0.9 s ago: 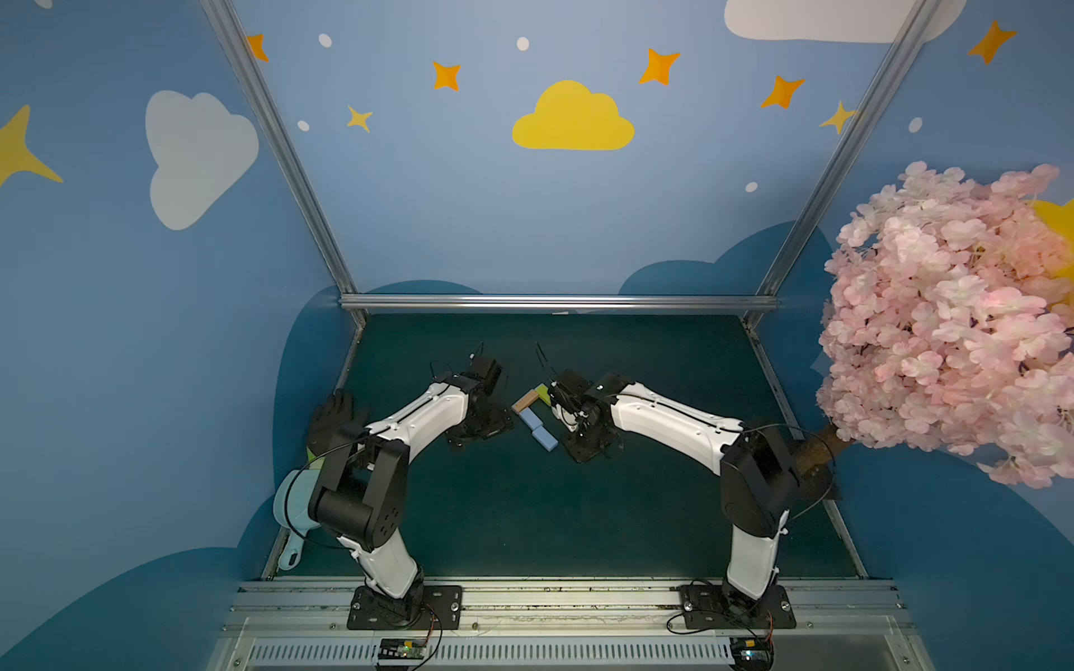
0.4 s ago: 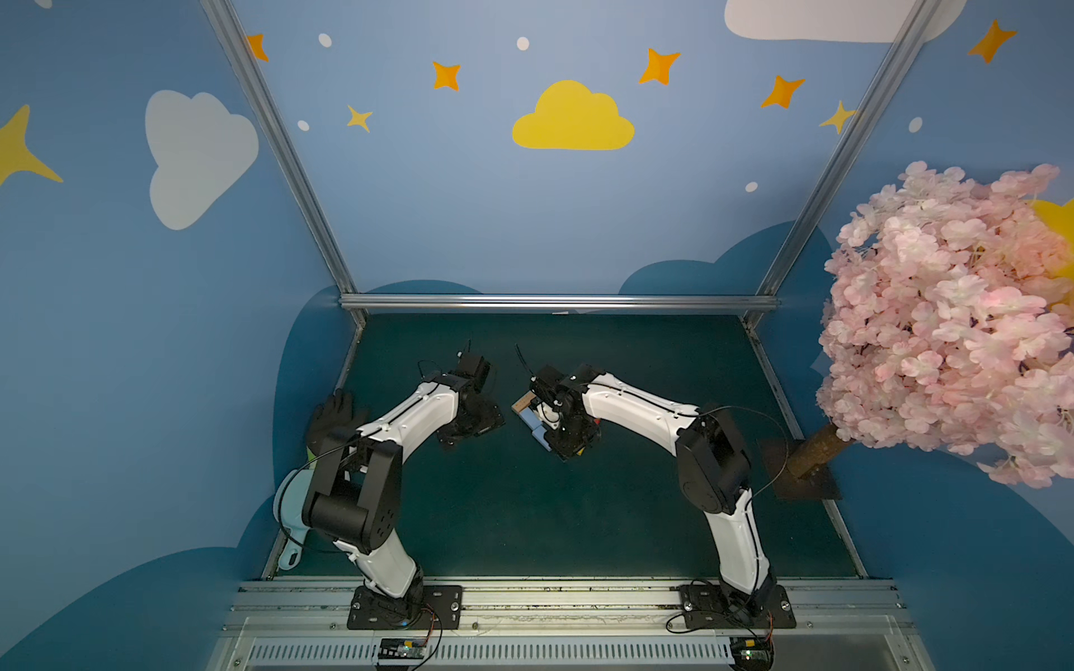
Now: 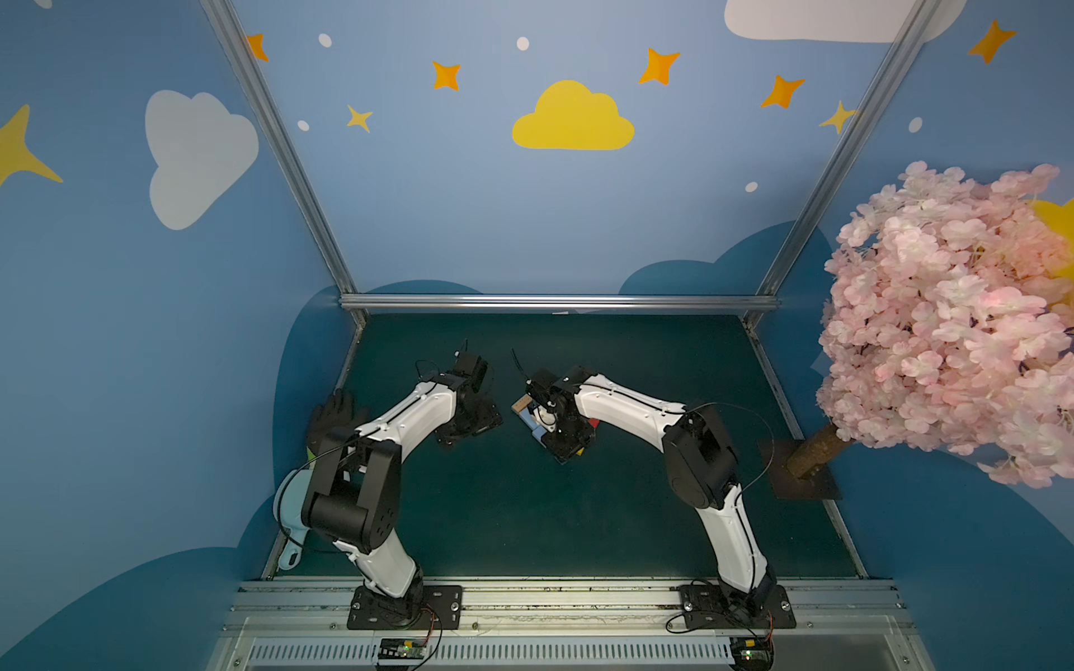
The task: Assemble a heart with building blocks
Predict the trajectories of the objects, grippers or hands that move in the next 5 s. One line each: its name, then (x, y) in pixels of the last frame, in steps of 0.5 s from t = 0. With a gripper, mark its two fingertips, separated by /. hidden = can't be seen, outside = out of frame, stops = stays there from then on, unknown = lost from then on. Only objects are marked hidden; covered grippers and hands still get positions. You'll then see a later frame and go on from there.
robot's left gripper: (455, 441)/(491, 423) (455, 441)/(491, 423) (455, 441)/(491, 423) (455, 441)/(491, 423) (455, 441)/(491, 423) (455, 441)/(491, 423) (456, 442)/(492, 423) (455, 445)/(492, 427) (455, 445)/(492, 427) (455, 445)/(491, 426) (379, 399)/(422, 379)
robot's right gripper: (561, 460)/(569, 453) (562, 461)/(570, 454) (562, 462)/(572, 453) (560, 464)/(575, 451) (561, 463)/(575, 451) (561, 462)/(574, 451) (563, 458)/(572, 450) (560, 454)/(569, 446) (560, 453)/(570, 445) (557, 454)/(573, 439) (677, 360)/(721, 362)

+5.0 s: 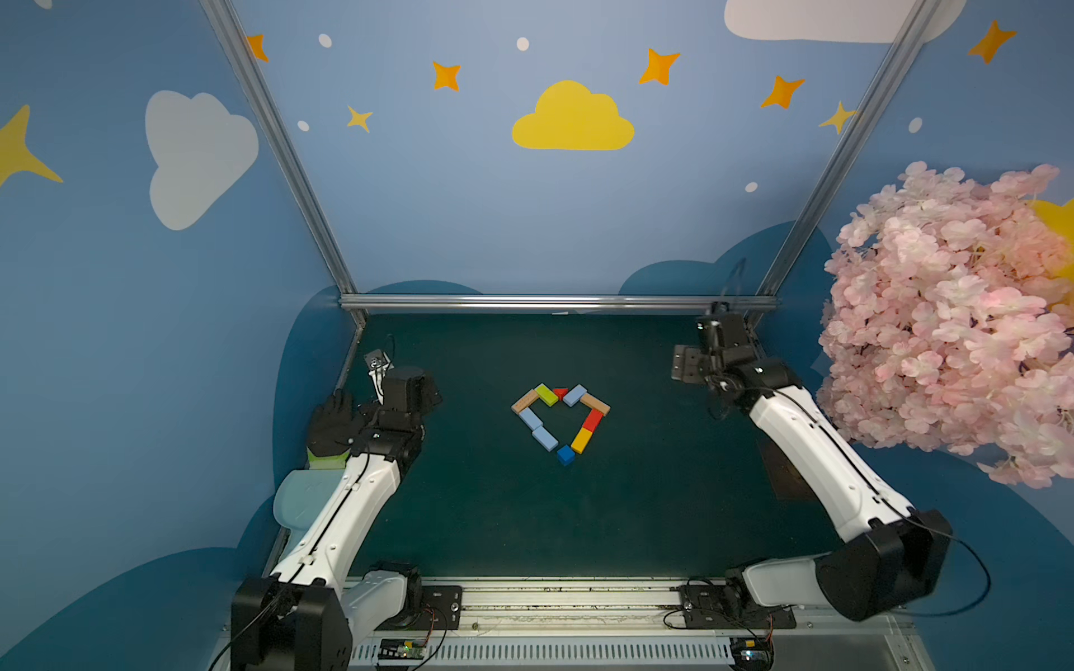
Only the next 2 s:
robot's left gripper: (379, 399)/(422, 379) (388, 422)/(429, 413) (416, 418)/(456, 418) (410, 403)/(449, 401) (410, 403)/(449, 401)
robot's right gripper: (677, 360)/(721, 362) (692, 403)/(729, 407) (684, 412)/(720, 413) (686, 402)/(723, 404) (686, 402)/(723, 404)

